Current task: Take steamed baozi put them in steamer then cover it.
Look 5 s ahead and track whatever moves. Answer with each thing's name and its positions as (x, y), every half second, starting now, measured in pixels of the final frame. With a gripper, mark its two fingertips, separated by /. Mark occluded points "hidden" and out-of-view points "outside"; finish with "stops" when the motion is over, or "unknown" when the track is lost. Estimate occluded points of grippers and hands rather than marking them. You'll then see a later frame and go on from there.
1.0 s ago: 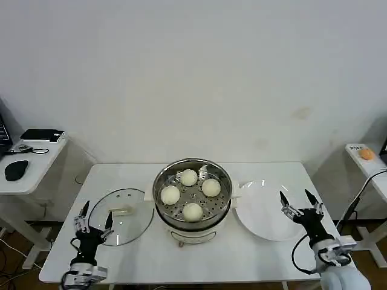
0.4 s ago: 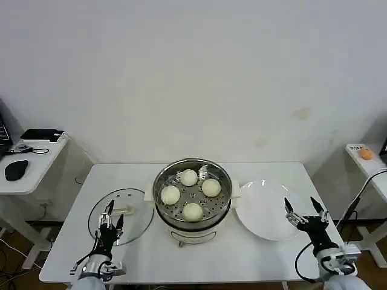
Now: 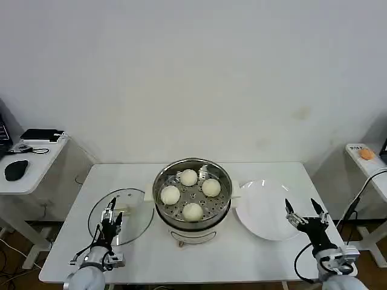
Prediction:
glass lid with cream handle: (121, 217) (121, 217) (121, 216) (122, 215) (122, 214) (114, 213) (94, 202) (104, 186) (131, 176) (163, 175) (181, 180)
robot's left gripper: (120, 200)/(125, 213) (119, 196)/(124, 209) (117, 193)/(122, 206) (120, 197)/(122, 200) (122, 199)/(122, 199) (115, 197)/(115, 197) (97, 186)/(97, 186) (102, 165)/(102, 165) (131, 157)/(131, 157) (166, 156)/(166, 156) (184, 158)/(184, 158)
robot's right gripper: (289, 196)/(311, 196) (290, 199)/(312, 199) (290, 200)/(312, 201) (286, 202)/(308, 203) (285, 203)/(307, 204) (286, 198)/(308, 199) (281, 193)/(302, 194) (283, 192)/(305, 193) (289, 193)/(312, 194) (293, 193)/(316, 195) (289, 193)/(311, 194)

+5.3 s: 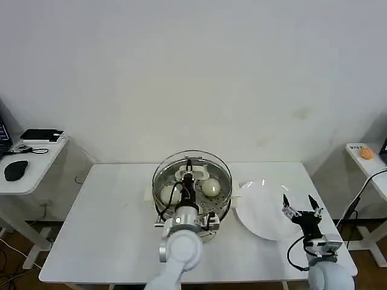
robot's left gripper: (194, 162)/(194, 162) (196, 166)/(196, 166) (195, 169)/(195, 169) (195, 170)/(195, 170) (196, 163)/(197, 179) (195, 164)/(197, 180) (189, 165)/(193, 182) (166, 162)/(176, 179) (119, 178)/(141, 189) (108, 212)/(130, 217) (103, 221)/(125, 224)
robot's right gripper: (287, 192)/(309, 193) (285, 192)/(307, 193) (285, 192)/(306, 193) (285, 193)/(306, 194) (285, 193)/(306, 194) (285, 193)/(306, 194) (285, 193)/(306, 193) (278, 192)/(299, 193) (268, 193)/(289, 192) (266, 199)/(286, 197) (266, 201)/(286, 199)

